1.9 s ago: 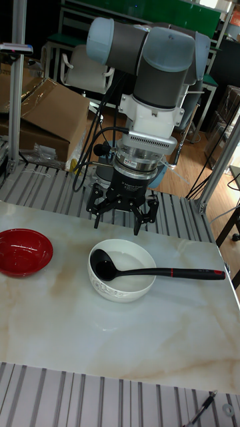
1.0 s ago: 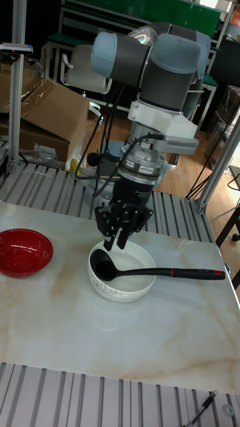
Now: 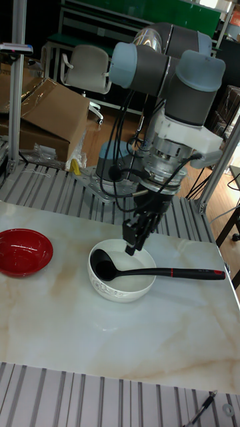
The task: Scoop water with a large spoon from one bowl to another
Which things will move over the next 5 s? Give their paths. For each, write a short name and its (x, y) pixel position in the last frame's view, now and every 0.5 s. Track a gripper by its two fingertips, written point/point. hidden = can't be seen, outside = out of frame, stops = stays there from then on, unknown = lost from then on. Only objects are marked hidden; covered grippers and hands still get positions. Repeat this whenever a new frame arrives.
black two-finger gripper: (129, 254)/(138, 250) (138, 255)/(145, 251) (144, 261)/(150, 255) (153, 266)/(157, 258) (167, 269)/(170, 261) (175, 272)/(178, 264) (176, 276)/(179, 268) (178, 281)/(180, 272) (181, 282)/(183, 273) (185, 282)/(186, 273) (187, 282)/(189, 274)

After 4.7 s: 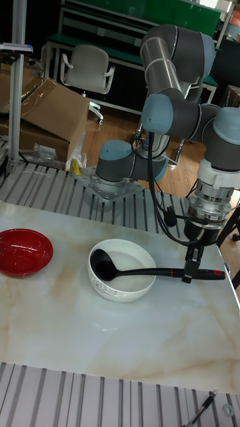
black ladle with red accents: (153, 270) (154, 269) (155, 268) (156, 267) (160, 264) (164, 261) (167, 260) (168, 260) (169, 261) stops
black two-finger gripper: (186, 282)/(188, 273) (188, 282)/(189, 275) (189, 282)/(190, 276) (191, 282)/(192, 277) (196, 279)/(197, 273) (201, 275)/(201, 270) (204, 273)/(205, 268) (206, 274)/(206, 268) (207, 274)/(207, 269) stops

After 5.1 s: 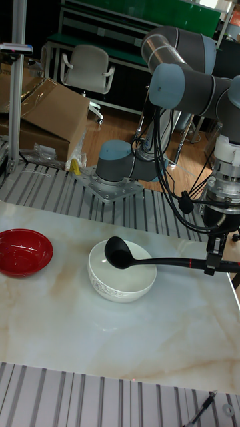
black ladle with red accents: (170, 260) (171, 260) (171, 260) (173, 261) (171, 260) (166, 258) (162, 257) (162, 257) (161, 255) (158, 252) (156, 250)
black two-finger gripper: (209, 274)/(209, 269) (209, 274)/(209, 268) (210, 273)/(210, 268) (211, 274)/(211, 269) (209, 274)/(209, 269) (204, 272)/(204, 267) (200, 271)/(200, 265) (200, 270)/(201, 265) (199, 269)/(199, 264) (196, 266)/(196, 261) (194, 263)/(194, 258)

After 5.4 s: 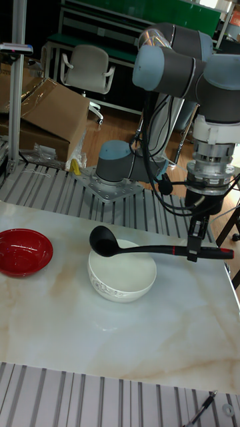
black ladle with red accents: (155, 248) (146, 244) (140, 242) (135, 241) (130, 239) (131, 240) (132, 241) (132, 242) (127, 241) (121, 239) (115, 237)
black two-finger gripper: (192, 261)/(193, 256) (183, 256)/(184, 252) (177, 254)/(178, 249) (171, 253)/(172, 248) (166, 251)/(168, 247) (167, 252)/(169, 247) (168, 252)/(170, 247) (168, 252)/(170, 247) (163, 250)/(165, 245) (156, 247)/(158, 242) (150, 245)/(152, 240)

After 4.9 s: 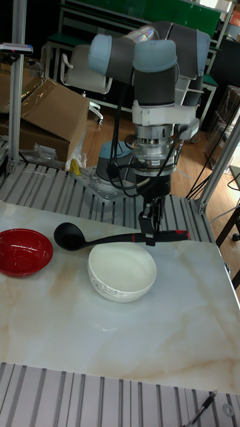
black ladle with red accents: (116, 237) (113, 237) (111, 236) (109, 235) (103, 232) (101, 232) (101, 232) (96, 235) (91, 236) stops
black two-finger gripper: (150, 245)/(153, 240) (148, 244)/(150, 239) (146, 244)/(148, 239) (143, 243)/(146, 238) (137, 239)/(140, 234) (136, 239)/(139, 234) (135, 239)/(138, 235) (131, 242)/(133, 237) (126, 242)/(128, 237) (123, 242)/(126, 237) (123, 242)/(126, 237)

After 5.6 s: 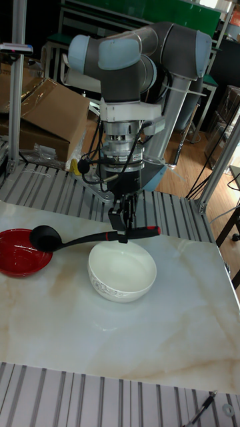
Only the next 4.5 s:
black ladle with red accents: (90, 237) (79, 236) (69, 236) (64, 237) (62, 241) (60, 244) (57, 249) (55, 252) stops
black two-finger gripper: (123, 242)/(126, 237) (113, 241)/(116, 236) (103, 239)/(107, 234) (98, 239)/(101, 235) (95, 241)/(99, 236) (93, 242)/(96, 237) (91, 242)/(96, 236) (91, 241)/(96, 235) (91, 237)/(96, 232) (91, 235)/(96, 230)

